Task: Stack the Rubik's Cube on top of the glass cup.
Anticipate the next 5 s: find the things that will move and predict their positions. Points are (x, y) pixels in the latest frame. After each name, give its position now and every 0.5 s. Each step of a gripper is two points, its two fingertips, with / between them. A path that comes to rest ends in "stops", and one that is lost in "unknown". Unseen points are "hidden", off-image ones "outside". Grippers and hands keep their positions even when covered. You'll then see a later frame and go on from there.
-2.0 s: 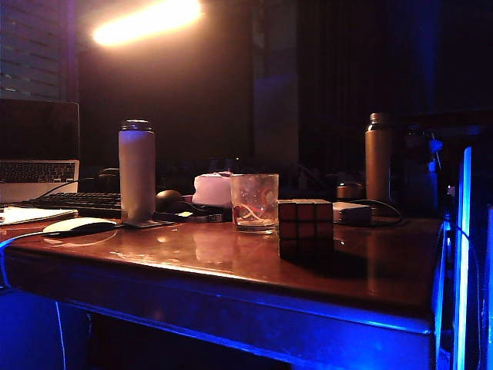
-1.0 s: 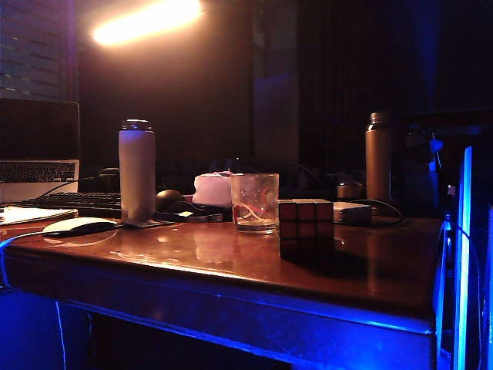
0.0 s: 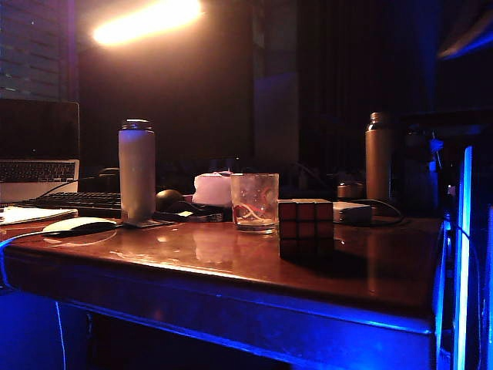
Rubik's Cube: (306, 228) (306, 228) (306, 228) (299, 229) (298, 229) (302, 229) (288, 165) (277, 122) (269, 144) (264, 157) (259, 160)
robot's right gripper: (444, 54)/(446, 55) (323, 122)/(337, 131) (277, 173)/(331, 196) (262, 188)/(317, 207) (255, 226)/(315, 238) (267, 230)/(309, 237) (254, 187)/(292, 192) (261, 124)/(295, 126) (242, 152)/(272, 154) (237, 156)/(267, 157) (229, 170)/(272, 173)

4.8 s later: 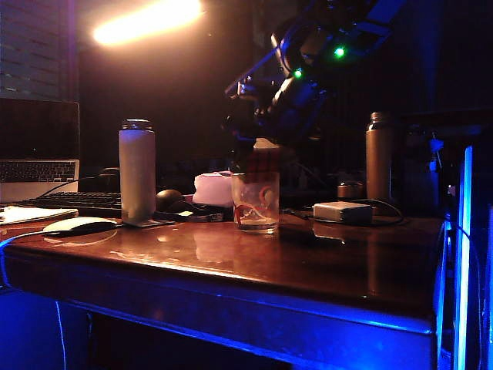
robot's right gripper: (232, 162)/(265, 165) (229, 163)/(272, 166) (282, 63)/(283, 63) outside outside outside outside outside outside outside outside

